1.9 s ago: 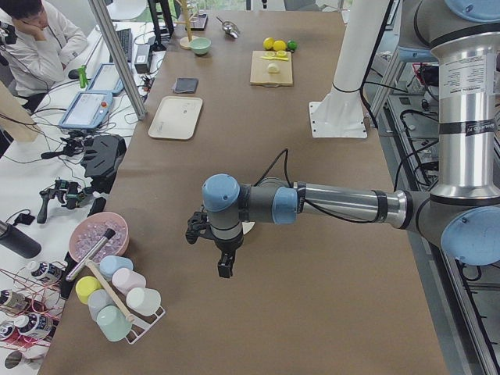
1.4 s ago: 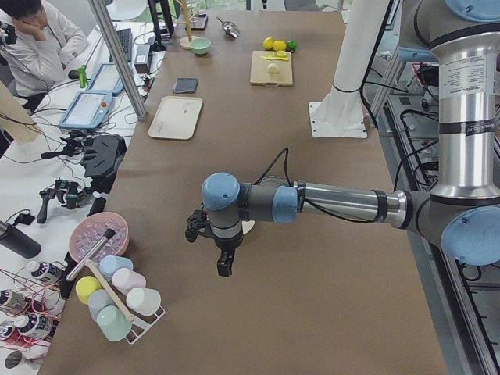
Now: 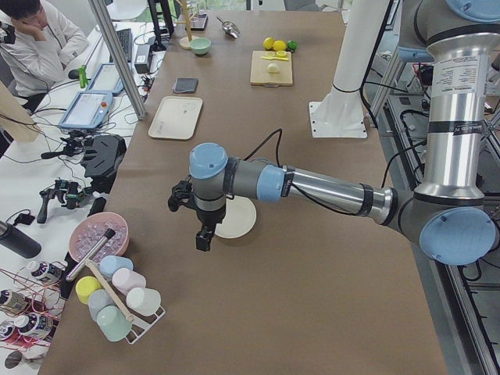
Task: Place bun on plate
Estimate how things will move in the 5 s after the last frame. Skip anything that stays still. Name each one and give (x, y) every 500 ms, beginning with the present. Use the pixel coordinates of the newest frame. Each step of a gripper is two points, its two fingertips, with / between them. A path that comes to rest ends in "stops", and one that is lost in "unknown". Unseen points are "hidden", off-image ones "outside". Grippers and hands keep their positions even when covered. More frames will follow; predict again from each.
robot's left gripper: (204, 247)/(216, 222) (188, 237)/(204, 215) (187, 237)/(200, 214) (190, 238)/(202, 214) (198, 231)/(210, 209) (210, 233)/(220, 211) (220, 239)/(228, 217) (224, 246)/(231, 224) (226, 247)/(231, 227) (228, 247)/(231, 230) (230, 236)/(230, 235)
robot's right gripper: (260, 5)/outside outside outside outside (255, 6)/(253, 0) (253, 19)/(252, 12) (252, 29)/(251, 22) stops

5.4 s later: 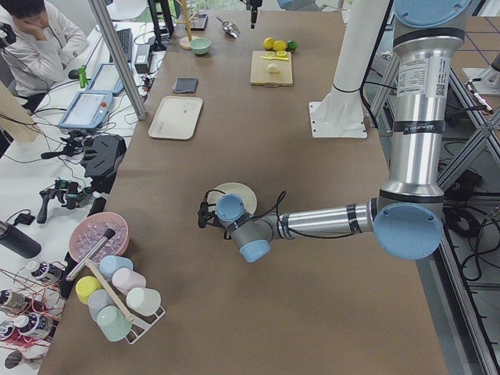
round cream plate: (232, 204) (235, 161) (240, 130) (250, 118) (257, 112) stops
robot's left gripper: (227, 220)/(227, 219) (227, 179)/(227, 179) (240, 149)/(240, 149) (253, 129)/(253, 129) (259, 128)/(259, 127) (260, 129)/(260, 128) (258, 132)/(257, 120) (243, 142)/(243, 125) (227, 168)/(231, 150) (218, 185)/(224, 166) (218, 186)/(224, 166)
robot's right gripper: (252, 29)/(252, 23) (252, 29)/(252, 22) (252, 28)/(252, 22) (252, 28)/(252, 22) (252, 28)/(252, 22) (252, 28)/(252, 22) (252, 28)/(252, 21) (254, 33)/(255, 27) (259, 46)/(261, 39) (267, 64)/(269, 57) (271, 72)/(273, 65)

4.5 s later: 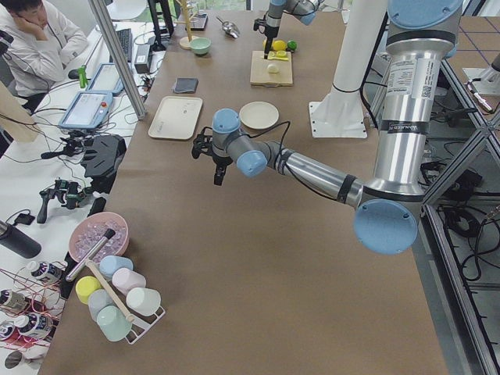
small pale bun: (273, 68) (273, 68) (270, 72) (265, 78) (261, 84) (261, 95) (261, 106) (262, 112) stops
robot's left gripper: (218, 185)/(224, 166) (218, 186)/(224, 166) (218, 185)/(224, 166) (218, 186)/(224, 166) (216, 196)/(222, 176) (203, 236)/(212, 214) (199, 247)/(208, 223) (200, 249)/(209, 225) (201, 250)/(210, 226) (211, 264)/(218, 238) (220, 263)/(223, 235)
robot's right gripper: (267, 65)/(270, 57) (271, 72)/(273, 65) (272, 72)/(273, 68) (268, 73)/(269, 72) (261, 85)/(261, 84) (257, 99)/(258, 98) (261, 107)/(261, 106) (261, 114)/(264, 107) (259, 114)/(263, 103) (243, 97)/(248, 88) (229, 67)/(233, 58)

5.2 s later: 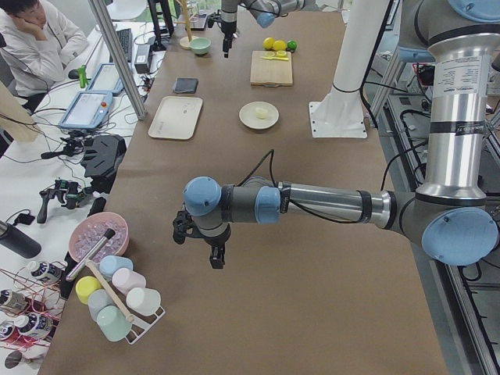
robot's left gripper: (222, 263)/(225, 235) (222, 265)/(225, 237) (222, 265)/(224, 237) (219, 269)/(222, 241) (217, 268)/(221, 240) (216, 265)/(220, 238) (218, 266)/(222, 239) (223, 272)/(226, 244) stops
robot's right gripper: (226, 54)/(229, 45) (237, 23)/(237, 15) (250, 11)/(251, 3) (253, 11)/(253, 3) (254, 13)/(254, 5) (255, 13)/(255, 5) (256, 13)/(256, 5) (259, 13)/(259, 5) stops

